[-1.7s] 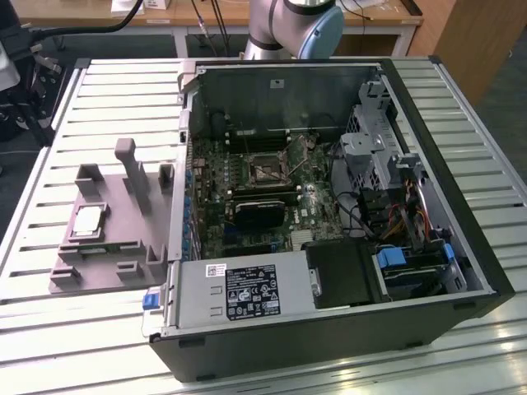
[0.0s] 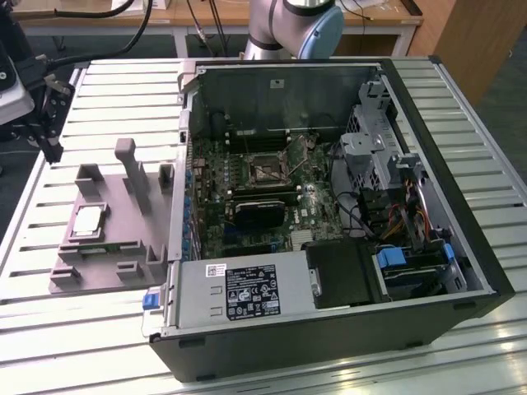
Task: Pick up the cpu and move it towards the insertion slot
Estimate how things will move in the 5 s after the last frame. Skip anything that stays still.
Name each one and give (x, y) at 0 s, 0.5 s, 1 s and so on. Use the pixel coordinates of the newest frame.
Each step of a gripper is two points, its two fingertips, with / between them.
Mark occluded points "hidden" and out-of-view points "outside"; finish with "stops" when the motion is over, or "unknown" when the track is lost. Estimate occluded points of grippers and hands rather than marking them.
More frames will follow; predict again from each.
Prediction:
robot gripper: (52, 160)/(57, 160) (55, 166)/(60, 166) (57, 172)/(62, 171) (59, 177)/(64, 177) (61, 183)/(66, 182) (63, 188)/(68, 187) (65, 192)/(70, 191) (66, 197)/(71, 196) (68, 201)/(73, 200) (70, 204)/(75, 203) (72, 208)/(77, 207)

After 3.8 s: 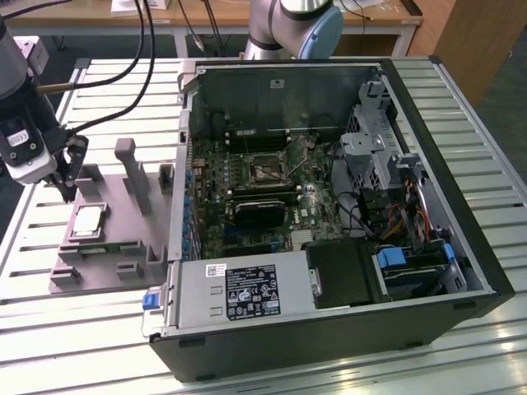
robot gripper: (68, 199)/(72, 198) (70, 203)/(74, 202) (72, 206)/(76, 205) (74, 210)/(78, 209) (76, 213)/(80, 212) (78, 216)/(82, 216) (80, 220)/(84, 219) (78, 220)/(87, 219) (75, 221)/(90, 219) (73, 221)/(93, 219) (71, 221)/(95, 219)

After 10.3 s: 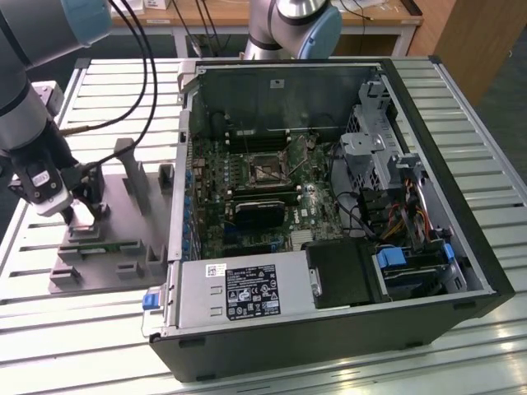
silver square CPU: (84, 215) (80, 209) (76, 203) (71, 195) (66, 186) (61, 177) (55, 168) (49, 158) (43, 149) (36, 138) (29, 128)
robot gripper: (68, 221)/(98, 218) (65, 215)/(95, 213) (60, 208)/(90, 206) (55, 200)/(85, 198) (49, 191)/(81, 188) (43, 182)/(76, 179) (37, 173)/(72, 170) (30, 163)/(66, 160) (24, 154)/(60, 151) (16, 143)/(54, 140) (8, 133)/(48, 129)

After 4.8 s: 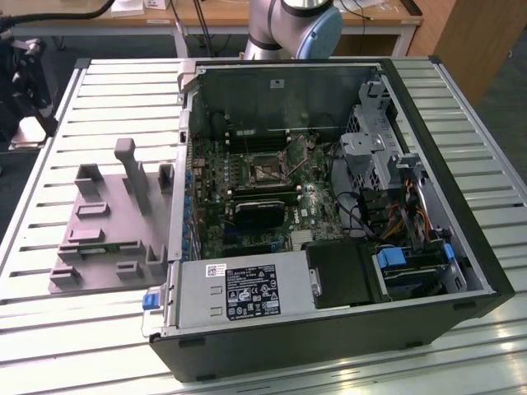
silver square CPU: (31, 132) (25, 122) (20, 113) (19, 111) (21, 109) (36, 108) (50, 107) (65, 106) (79, 105) (95, 104) (111, 104)
robot gripper: (11, 137)/(50, 133) (5, 127)/(45, 123) (0, 118)/(40, 114) (0, 116)/(39, 112) (3, 114)/(41, 110) (17, 113)/(55, 110) (31, 113)/(70, 109) (45, 112)/(84, 108) (59, 111)/(99, 108) (76, 111)/(115, 108) (93, 111)/(131, 108)

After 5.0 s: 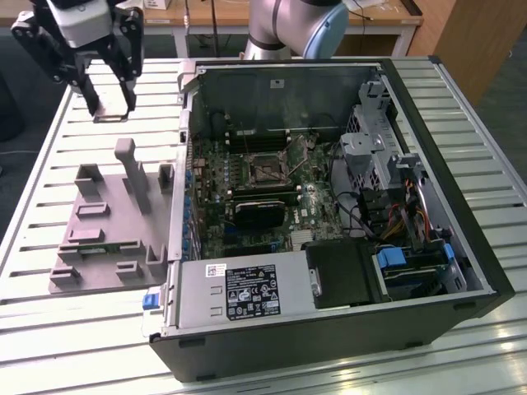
silver square CPU: (111, 104) (128, 103) (144, 103) (160, 102) (176, 102) (191, 102) (206, 101) (222, 101) (237, 100) (246, 101) (256, 101)
robot gripper: (93, 111)/(131, 108) (110, 111)/(147, 107) (126, 110)/(163, 107) (142, 110)/(178, 107) (157, 110)/(194, 106) (173, 109)/(209, 106) (189, 109)/(224, 105) (204, 108)/(239, 105) (220, 108)/(254, 105) (229, 108)/(264, 105) (239, 108)/(273, 105)

